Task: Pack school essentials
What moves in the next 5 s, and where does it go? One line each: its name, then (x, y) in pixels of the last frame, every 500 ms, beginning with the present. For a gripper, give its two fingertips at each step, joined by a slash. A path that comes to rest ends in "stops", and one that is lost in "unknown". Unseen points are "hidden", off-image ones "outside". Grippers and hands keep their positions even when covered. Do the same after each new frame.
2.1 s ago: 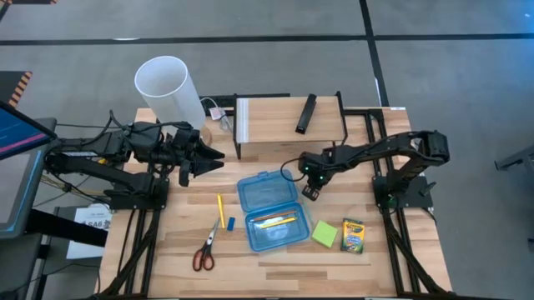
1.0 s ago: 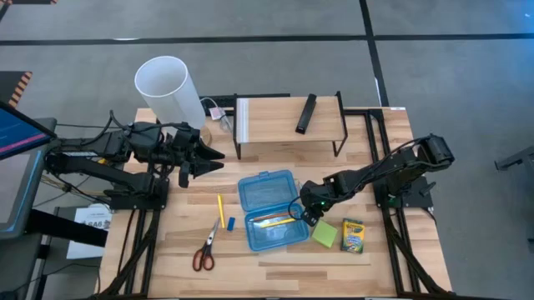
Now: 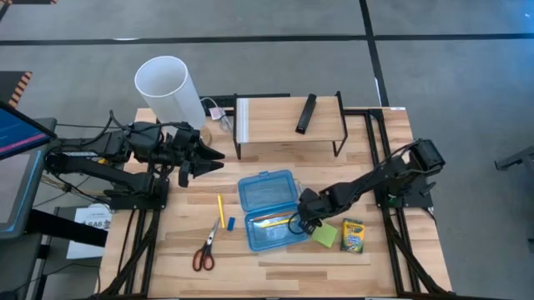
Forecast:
teal pencil: (305, 198) (305, 200) (308, 202) (311, 203) (314, 201) (317, 194) (321, 187) (318, 185) (315, 183) stops
robot's right gripper: (306, 221)/(312, 213) (309, 212)/(314, 208) (313, 209)/(316, 207) (314, 205)/(315, 205) (316, 200)/(316, 200) (325, 189)/(325, 189) (326, 190)/(326, 190) (325, 193)/(331, 188) (326, 207)/(332, 199) (326, 207)/(331, 201) (326, 203)/(327, 202)

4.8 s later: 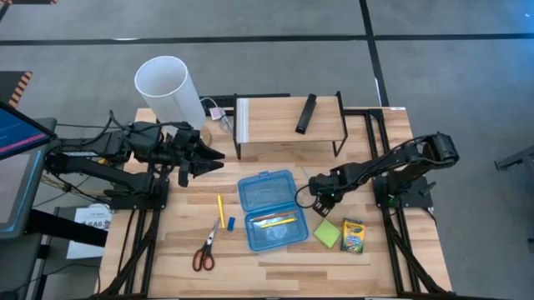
teal pencil: (315, 183) (311, 186) hidden hidden (324, 178) (317, 182) (317, 182) hidden hidden (344, 197) (347, 200)
robot's left gripper: (225, 157)/(224, 164) (225, 157)/(224, 164) (225, 157)/(224, 165) (225, 157)/(224, 164) (225, 157)/(224, 165) (225, 158)/(224, 165) (225, 158)/(224, 165) (225, 158)/(224, 165) (225, 157)/(224, 165) (211, 180)/(216, 185) (214, 197)/(222, 200)
robot's right gripper: (325, 204)/(328, 201) (328, 202)/(329, 202) (331, 197)/(331, 197) (328, 201)/(334, 196) (328, 205)/(334, 201) (331, 204)/(331, 203) (332, 202)/(332, 202) (330, 201)/(330, 201) (329, 198)/(330, 198) (327, 190)/(330, 189) (325, 190)/(328, 188)

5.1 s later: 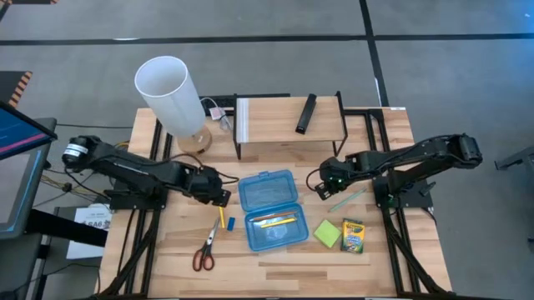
yellow marker: (221, 211) (221, 211) (221, 211) (219, 210) (216, 204) (222, 200) (238, 203) (256, 209) (267, 213) stops
robot's left gripper: (215, 198)/(224, 200) (218, 205)/(229, 207) (216, 202)/(224, 203) (218, 199)/(219, 200) (217, 193)/(217, 193) (219, 192)/(220, 192) (250, 188)/(250, 189) (277, 204)/(277, 204) (270, 207)/(272, 210) (272, 202)/(274, 208) (277, 180)/(277, 187)
robot's right gripper: (325, 190)/(328, 188) (324, 190)/(327, 188) (323, 185)/(325, 183) (321, 179)/(324, 177) (322, 176)/(324, 174) (322, 174)/(324, 172) (321, 172)/(323, 170) (317, 167)/(320, 165) (320, 167)/(323, 166) (325, 179)/(327, 176) (346, 199)/(346, 189)

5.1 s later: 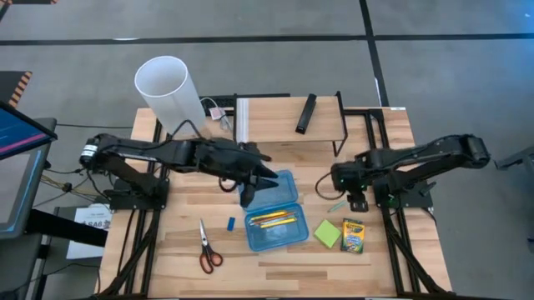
teal pencil: (347, 201) (347, 201) (347, 201) (346, 203) (345, 205) (341, 205) (336, 205) (333, 205) (333, 205) (334, 203) (332, 198)
robot's left gripper: (276, 177)/(277, 184) (270, 175)/(270, 182) (259, 174)/(259, 181) (250, 168)/(250, 175) stops
robot's right gripper: (349, 202)/(347, 191) (347, 210)/(345, 200) (347, 209)/(345, 201) (336, 209)/(335, 204) (332, 207)/(332, 206) (325, 203)/(325, 203) (331, 197)/(331, 194) (357, 207)/(358, 201) (359, 211)/(360, 202) (357, 213)/(359, 205) (355, 209)/(355, 207)

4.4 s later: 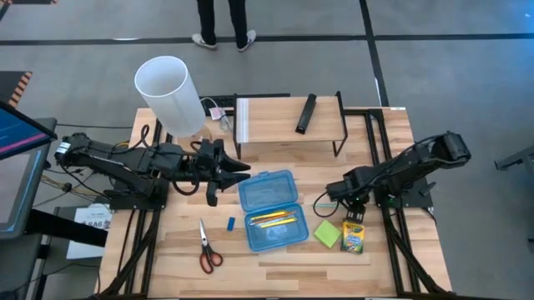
teal pencil: (335, 204) (333, 199) (331, 194) (329, 195) (327, 198) (329, 198) (329, 196) (329, 191) (329, 191) (324, 197) (321, 196)
robot's right gripper: (357, 213)/(359, 205) (356, 210)/(357, 207) (350, 210)/(350, 209) (347, 210)/(347, 210) (342, 210)/(343, 210) (342, 211)/(343, 210) (333, 210)/(335, 207) (336, 217)/(341, 210) (335, 216)/(340, 210) (339, 210)/(341, 208) (340, 210)/(340, 210)

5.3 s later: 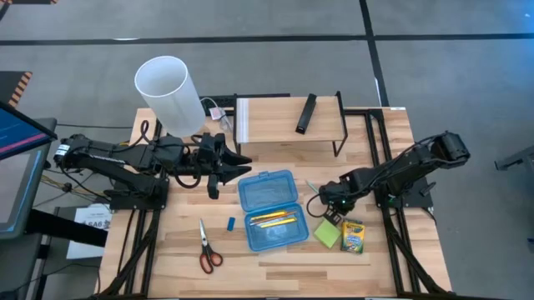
teal pencil: (320, 195) (320, 194) (320, 193) (319, 194) (318, 194) (317, 195) (317, 193) (316, 189) (311, 187) (280, 198) (276, 217)
robot's left gripper: (252, 161)/(252, 168) (252, 161)/(252, 168) (252, 161)/(252, 168) (252, 161)/(251, 168) (252, 160)/(252, 166) (252, 160)/(252, 166) (252, 160)/(252, 166) (249, 160)/(249, 166) (232, 153)/(232, 159) (223, 155)/(224, 160) (221, 168)/(221, 173)
robot's right gripper: (338, 209)/(338, 209) (338, 211)/(338, 211) (336, 211)/(337, 210) (334, 216)/(340, 208) (334, 214)/(336, 213) (335, 211)/(335, 211) (334, 210)/(334, 210) (330, 208)/(330, 208) (320, 206)/(320, 206) (296, 210)/(296, 210) (297, 223)/(297, 223)

